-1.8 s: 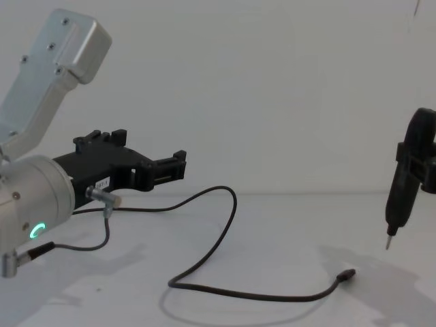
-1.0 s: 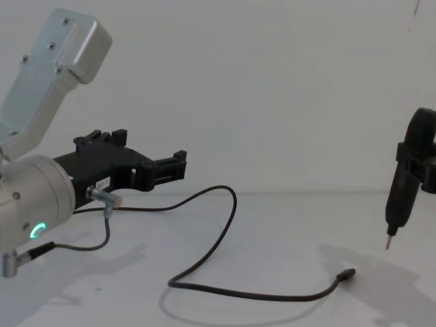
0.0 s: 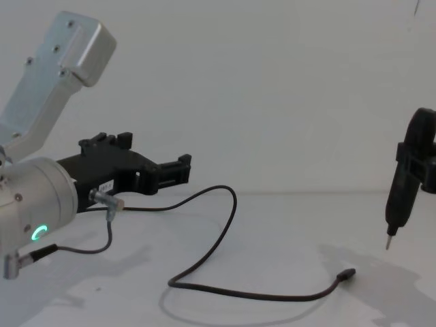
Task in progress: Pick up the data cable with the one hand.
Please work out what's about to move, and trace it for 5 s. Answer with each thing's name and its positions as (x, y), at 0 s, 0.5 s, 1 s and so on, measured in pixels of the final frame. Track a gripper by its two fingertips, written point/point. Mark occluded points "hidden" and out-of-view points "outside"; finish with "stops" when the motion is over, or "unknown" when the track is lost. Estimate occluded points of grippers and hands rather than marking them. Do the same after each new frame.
black data cable: (218, 248) (218, 248) (218, 248) (218, 248) (218, 248) (218, 248) (218, 248) (218, 248) (218, 248) (213, 244) (204, 238)
left gripper: (127, 140)/(187, 168) (156, 169)/(211, 209) (184, 197)/(234, 249) (207, 224)/(255, 285) (212, 241)/(262, 304) (216, 258)/(270, 323) (219, 262)/(271, 325) (230, 262)/(280, 324) (246, 266)/(288, 320) (257, 274)/(283, 308) (266, 283)/(272, 292)

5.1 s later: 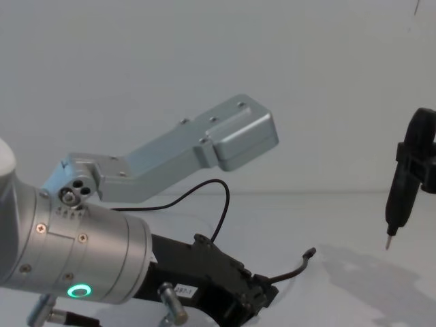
black data cable: (205, 239) (211, 241) (224, 244) (234, 245) (235, 245) stops
black voltage tester pen: (409, 173) (406, 166) (399, 146) (394, 138) (400, 147) (407, 157) (414, 165) (418, 169) (418, 165) (415, 162) (413, 159)
left gripper: (266, 283)/(273, 292) (275, 282)/(281, 292) (292, 279)/(299, 290) (303, 277)/(309, 289) stops
right gripper: (399, 153)/(412, 149) (397, 145)/(410, 141) (390, 124)/(403, 121) (383, 116)/(396, 113) (390, 125)/(402, 122) (396, 134)/(408, 130) (404, 141)/(414, 138) (407, 145)/(418, 141) (407, 141)/(418, 137) (406, 138)/(417, 135) (404, 135)/(414, 131)

